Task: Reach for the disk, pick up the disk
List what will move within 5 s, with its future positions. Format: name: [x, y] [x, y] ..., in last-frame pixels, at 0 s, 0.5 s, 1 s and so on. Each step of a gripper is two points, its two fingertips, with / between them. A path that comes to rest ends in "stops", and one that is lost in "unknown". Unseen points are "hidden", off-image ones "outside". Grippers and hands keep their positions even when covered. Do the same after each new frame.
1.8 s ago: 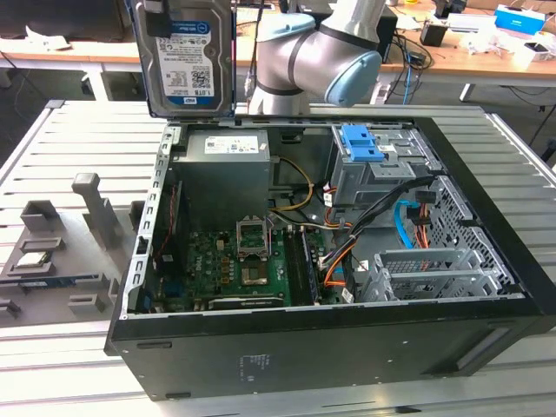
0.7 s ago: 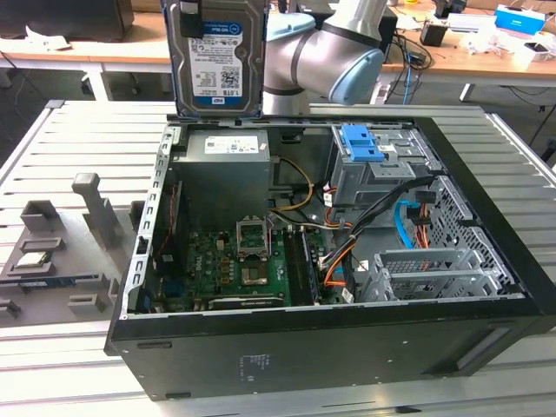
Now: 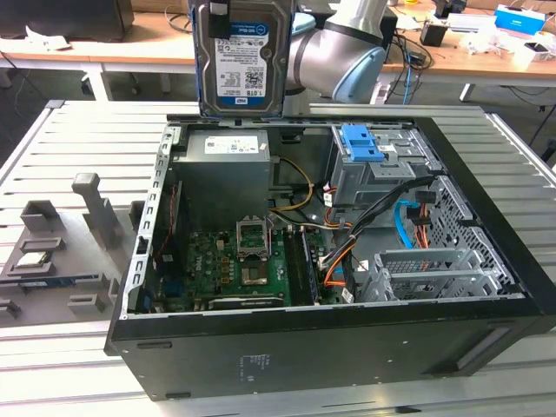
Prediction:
hard disk in blue caddy: [242, 56] [257, 57] [268, 57] [272, 57] [273, 57] [273, 59] [274, 61] [274, 64] [274, 66] [275, 69] [276, 72]
gripper: [224, 29]/[224, 38] [240, 29]/[240, 39] [248, 29]/[249, 39] [249, 29]/[250, 39] [250, 29]/[250, 39] [250, 31]/[251, 40] [250, 33]/[251, 43] [250, 35]/[251, 45] [250, 38]/[251, 48] [250, 41]/[251, 51] [251, 44]/[252, 55]

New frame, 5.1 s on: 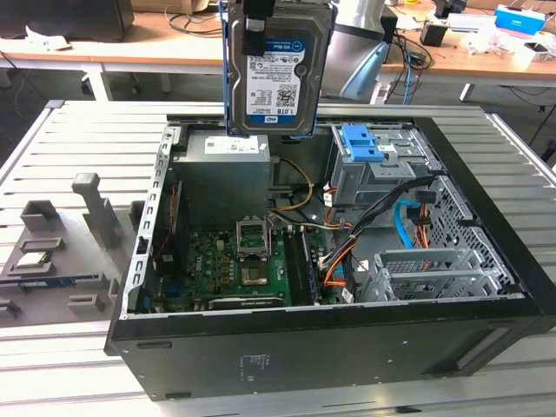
hard disk in blue caddy: [276, 72] [277, 75] [277, 77] [278, 79] [278, 82] [279, 85] [279, 88] [280, 92] [280, 96] [281, 100] [282, 105]
gripper: [251, 45]/[252, 56] [251, 48]/[252, 59] [251, 51]/[252, 62] [251, 53]/[252, 65] [251, 56]/[252, 68] [251, 58]/[253, 71] [252, 62]/[253, 74] [252, 65]/[253, 79] [252, 68]/[253, 82] [252, 72]/[253, 86] [253, 77]/[254, 92]

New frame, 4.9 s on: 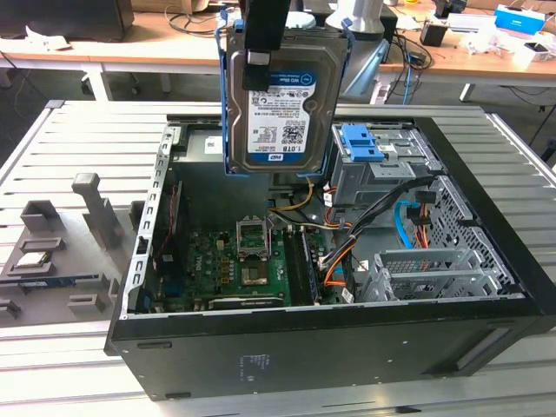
hard disk in blue caddy: [281, 103] [282, 109] [283, 115] [285, 123] [286, 134] [288, 145] [290, 157] [291, 168] [292, 176] [292, 185] [292, 194]
gripper: [252, 76]/[254, 90] [253, 81]/[254, 96] [253, 87]/[254, 103] [253, 93]/[255, 110] [254, 101]/[255, 119] [255, 115]/[256, 136] [255, 124]/[257, 145] [256, 139]/[258, 162] [256, 155]/[258, 180] [256, 167]/[258, 193] [256, 173]/[258, 199]

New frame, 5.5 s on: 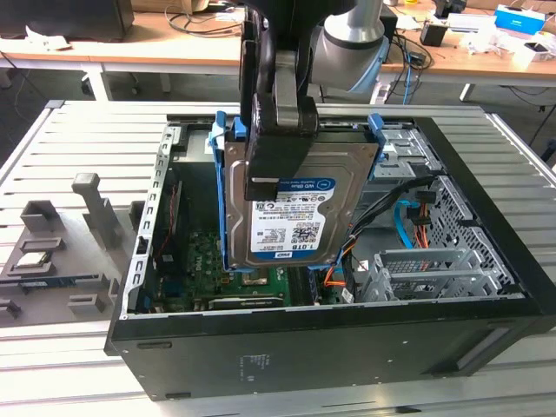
hard disk in blue caddy: [293, 202] [316, 202] [338, 201] [361, 200] [387, 199] [413, 199] [429, 198] [445, 198] [467, 198] [486, 197] [497, 197]
gripper: [257, 173]/[258, 199] [273, 173]/[276, 199] [303, 173]/[308, 199] [328, 173]/[335, 198] [356, 172]/[365, 198] [383, 172]/[393, 197] [401, 172]/[413, 197] [421, 172]/[434, 197] [444, 172]/[459, 196] [464, 172]/[479, 196] [474, 172]/[490, 196]

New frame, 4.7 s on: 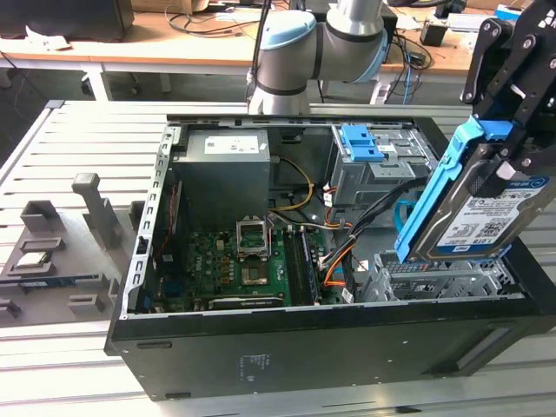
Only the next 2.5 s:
gripper: [468, 172]/[484, 196] [476, 172]/[493, 196] [479, 175]/[495, 199] [469, 179]/[485, 203] [459, 177]/[473, 200] [458, 177]/[473, 200]

